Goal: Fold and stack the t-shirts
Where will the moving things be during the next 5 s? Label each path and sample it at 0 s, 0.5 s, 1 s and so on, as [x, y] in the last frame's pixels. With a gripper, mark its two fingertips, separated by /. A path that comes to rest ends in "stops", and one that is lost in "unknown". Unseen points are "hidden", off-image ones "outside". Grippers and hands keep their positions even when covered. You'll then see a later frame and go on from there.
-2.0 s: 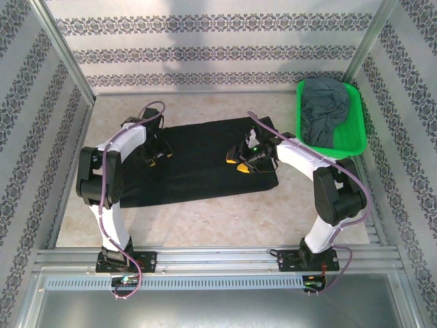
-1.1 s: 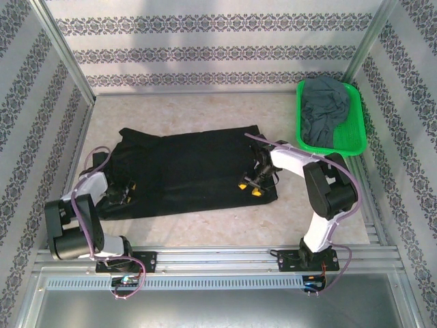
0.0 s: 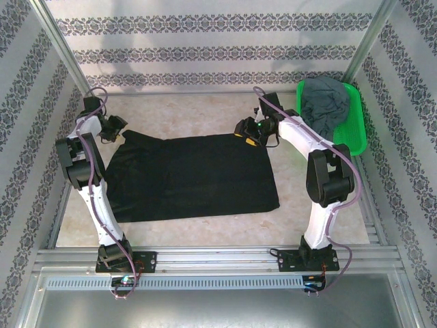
robot's left gripper: [107, 136]/[114, 129] [111, 139]/[115, 136] [111, 130]/[112, 130] [104, 131]/[113, 125] [112, 137]/[119, 133] [116, 134]/[117, 134] [116, 125]/[116, 124] [123, 122]/[123, 122] [124, 113]/[124, 113] [123, 110]/[123, 110] [115, 106]/[115, 106]
robot's right gripper: [237, 134]/[247, 140] [235, 132]/[245, 139] [235, 127]/[245, 134] [242, 124]/[252, 131] [223, 117]/[232, 123] [223, 115]/[232, 122] [250, 115]/[260, 121] [254, 120]/[264, 126] [257, 128]/[264, 131] [262, 129]/[262, 129] [264, 127]/[264, 127]

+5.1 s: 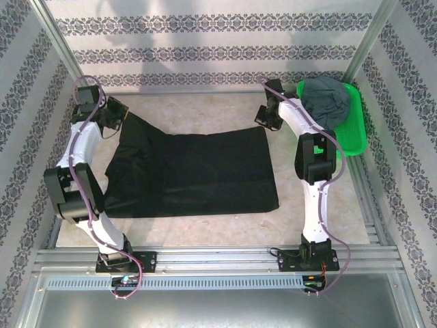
black t-shirt: [186, 171] [187, 177] [188, 183] [189, 187] [189, 188] stops
robot's left gripper: [114, 111]/[114, 111] [106, 141]/[106, 141] [98, 166]/[98, 166] [95, 176]/[95, 176] [100, 198]/[100, 198] [100, 203]/[100, 203] [102, 213]/[102, 213] [104, 212]/[104, 212] [102, 200]/[102, 199] [112, 214]/[112, 214] [122, 220]/[122, 220]
robot's right gripper: [264, 124]/[264, 125] [269, 139]/[269, 140] [274, 159]/[274, 159] [276, 164]/[276, 164] [276, 173]/[276, 173] [276, 174]/[276, 174] [274, 176]/[281, 178] [262, 177]/[262, 177] stops

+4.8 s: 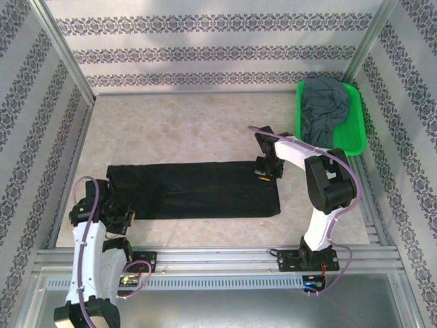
black t-shirt: [190, 191] [190, 191] [190, 191] [190, 190] [187, 176] [189, 165] stops
robot's left gripper: [118, 221]/[118, 221] [124, 219]/[126, 217] [109, 179]/[116, 171] [113, 179]/[116, 176] [112, 171]/[116, 166] [118, 143]/[124, 139] [150, 164]/[157, 165] [148, 168]/[155, 171] [148, 170]/[152, 172] [150, 170]/[151, 170] [156, 168]/[156, 168]
robot's right gripper: [264, 178]/[265, 178] [264, 178]/[265, 178] [260, 170]/[261, 170] [251, 172]/[252, 172] [248, 159]/[250, 160] [234, 125]/[241, 129] [223, 148]/[228, 155] [224, 150]/[228, 156] stops

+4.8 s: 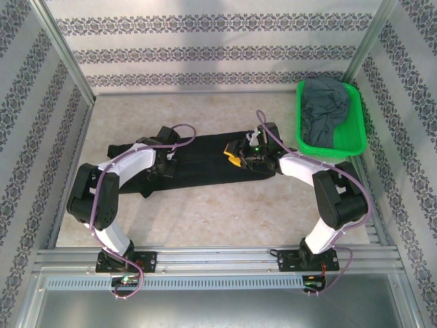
robot's left gripper: [153, 166]/[153, 166] [161, 169]/[161, 169] [167, 167]/[167, 167] [135, 167]/[145, 162] [112, 186]/[119, 179] [115, 183]/[122, 177] [116, 184]/[122, 179] [121, 179]/[125, 176] [120, 175]/[120, 175] [112, 154]/[112, 154] [99, 158]/[108, 154]
robot's right gripper: [225, 152]/[229, 158] [225, 153]/[230, 160] [225, 155]/[230, 162] [223, 156]/[228, 162] [204, 163]/[210, 167] [203, 161]/[209, 165] [202, 160]/[208, 165] [202, 160]/[207, 165] [202, 160]/[207, 164] [204, 158]/[210, 162] [220, 152]/[225, 156]

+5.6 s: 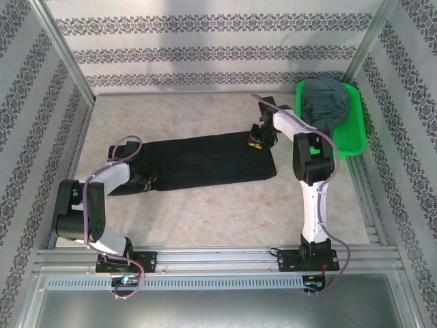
black t-shirt: [190, 163] [212, 159] [218, 159] [218, 159] [219, 161] [220, 161] [221, 163] [221, 160] [221, 145] [221, 140] [221, 138]
robot's left gripper: [137, 184]/[141, 179] [146, 140]/[150, 136] [193, 114]/[198, 110] [175, 130]/[184, 124] [168, 209]/[179, 205] [179, 209]/[180, 208] [191, 210]/[191, 210] [188, 210]/[189, 210] [184, 161]/[184, 161] [185, 140]/[187, 138] [180, 174]/[189, 165]
robot's right gripper: [252, 144]/[255, 146] [256, 187]/[261, 188] [220, 207]/[226, 210] [240, 199]/[249, 204] [238, 217]/[248, 221] [245, 220]/[245, 220] [247, 221]/[248, 221] [252, 218]/[253, 218] [250, 172]/[250, 172] [241, 136]/[245, 140] [251, 158]/[260, 166]

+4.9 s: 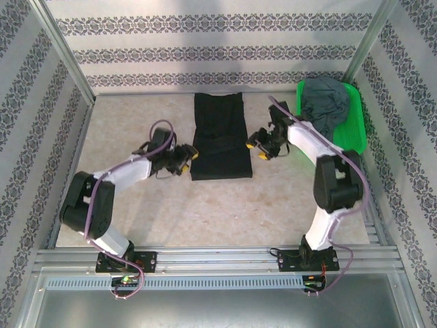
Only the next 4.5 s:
black t-shirt: [221, 138] [221, 138] [221, 134] [218, 138] [216, 142] [214, 146] [215, 145] [216, 144] [174, 132] [122, 117]
robot's left gripper: [177, 160]/[187, 152] [185, 180]/[190, 173] [190, 167]/[190, 167] [189, 198]/[189, 198] [182, 168]/[182, 168] [181, 114]/[186, 109] [195, 152]/[203, 142] [219, 159]/[223, 151] [175, 138]/[175, 137] [127, 127]/[127, 127]
robot's right gripper: [249, 147]/[258, 155] [246, 177]/[254, 184] [247, 172]/[247, 173] [247, 201]/[247, 201] [248, 178]/[248, 178] [236, 122]/[242, 129] [250, 126]/[260, 137] [255, 153]/[264, 164] [255, 153]/[264, 164] [244, 144]/[252, 154]

